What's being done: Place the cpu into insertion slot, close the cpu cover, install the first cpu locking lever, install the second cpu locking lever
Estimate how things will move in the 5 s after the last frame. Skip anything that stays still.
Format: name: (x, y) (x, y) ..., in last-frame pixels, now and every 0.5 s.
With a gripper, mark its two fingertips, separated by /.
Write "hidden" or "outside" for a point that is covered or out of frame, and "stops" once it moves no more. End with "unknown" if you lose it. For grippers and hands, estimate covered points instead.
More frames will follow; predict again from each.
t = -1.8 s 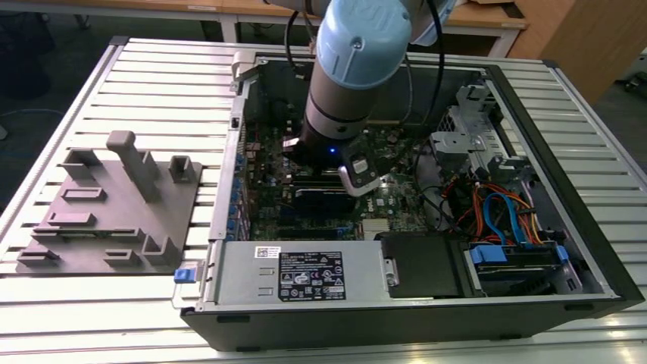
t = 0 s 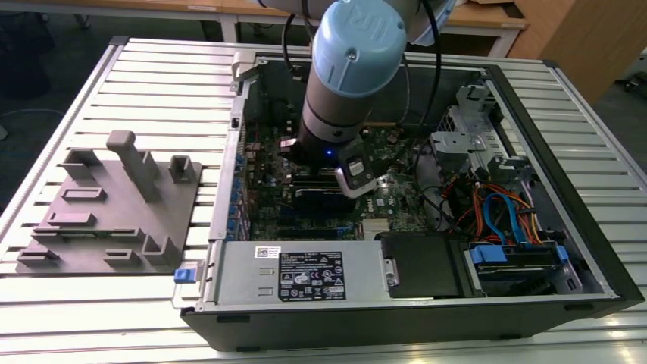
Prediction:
gripper: (314, 177)/(314, 177) (314, 176)/(314, 176) (314, 176)/(314, 176) (314, 175)/(314, 175) (312, 172)/(312, 172) (310, 167)/(310, 167) (309, 161)/(309, 161) (310, 155)/(309, 155) (314, 155)/(314, 155) (320, 156)/(319, 156) (323, 157)/(323, 157)

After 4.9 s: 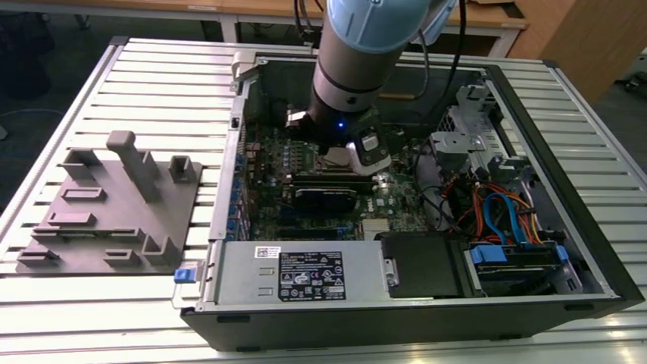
gripper: (323, 157)/(322, 157) (325, 158)/(324, 158) (326, 160)/(326, 160) (326, 165)/(326, 165) (323, 168)/(323, 168) (319, 171)/(319, 171) (318, 173)/(318, 173) (319, 176)/(319, 175) (317, 177)/(317, 177) stops

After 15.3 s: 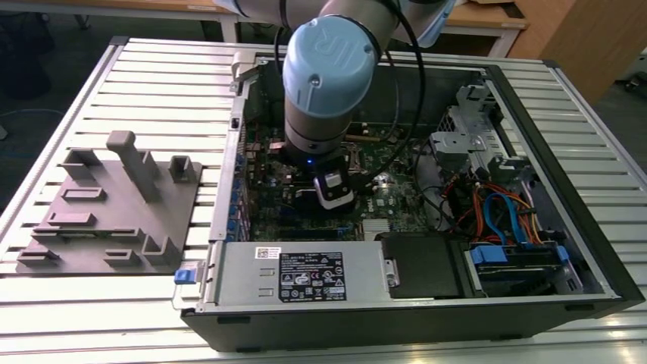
gripper: (307, 178)/(307, 178) (307, 179)/(306, 179) (307, 180)/(307, 180) (307, 180)/(307, 180) (306, 180)/(306, 180) (306, 180)/(306, 180) (305, 177)/(305, 177) (304, 171)/(304, 171) (304, 163)/(304, 163) stops

